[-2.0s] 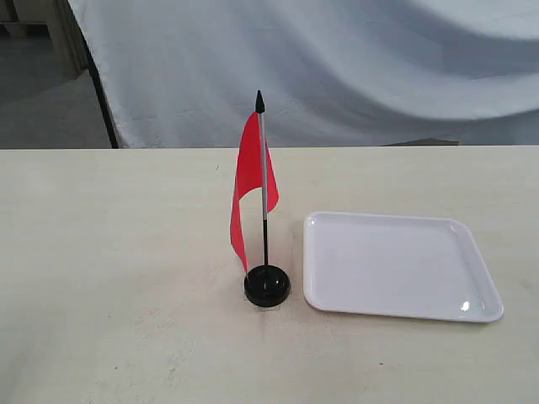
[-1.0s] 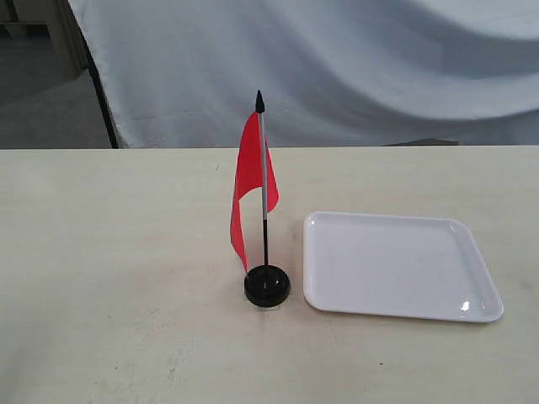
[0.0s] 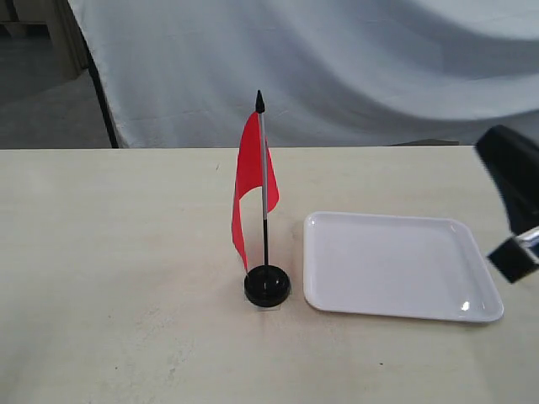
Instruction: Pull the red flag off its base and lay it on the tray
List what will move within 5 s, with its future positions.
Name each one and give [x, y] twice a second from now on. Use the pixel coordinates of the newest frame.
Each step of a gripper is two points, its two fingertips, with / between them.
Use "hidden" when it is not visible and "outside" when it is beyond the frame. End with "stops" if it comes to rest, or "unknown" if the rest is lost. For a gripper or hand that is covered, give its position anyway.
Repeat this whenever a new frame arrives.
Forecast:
red flag on pole: [255, 180] [255, 180] [255, 180] [255, 180] [251, 178] [314, 195] [377, 211] [379, 240] [383, 263] [381, 269] [384, 263]
robot's right gripper: [487, 131]/[487, 131] [296, 237]/[296, 237] [262, 266]/[312, 225] [245, 245]/[291, 212] [252, 230]/[254, 228] [274, 187]/[276, 184] [460, 217]/[461, 213] [460, 230]/[460, 226] [448, 251]/[448, 247] [440, 261]/[443, 233] [431, 267]/[440, 223]

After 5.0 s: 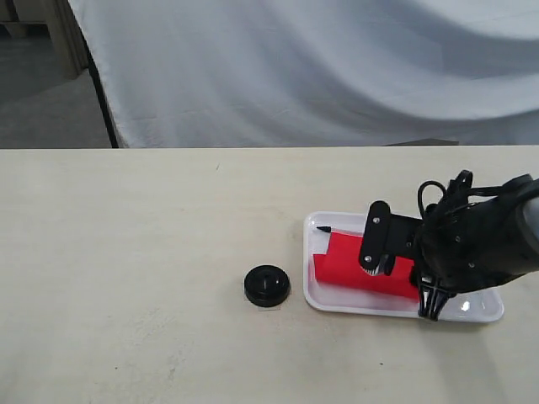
robot's right gripper: [431, 267]/[440, 223] [423, 199]/[423, 199] [472, 246]/[472, 246] outside outside outside outside outside outside outside outside

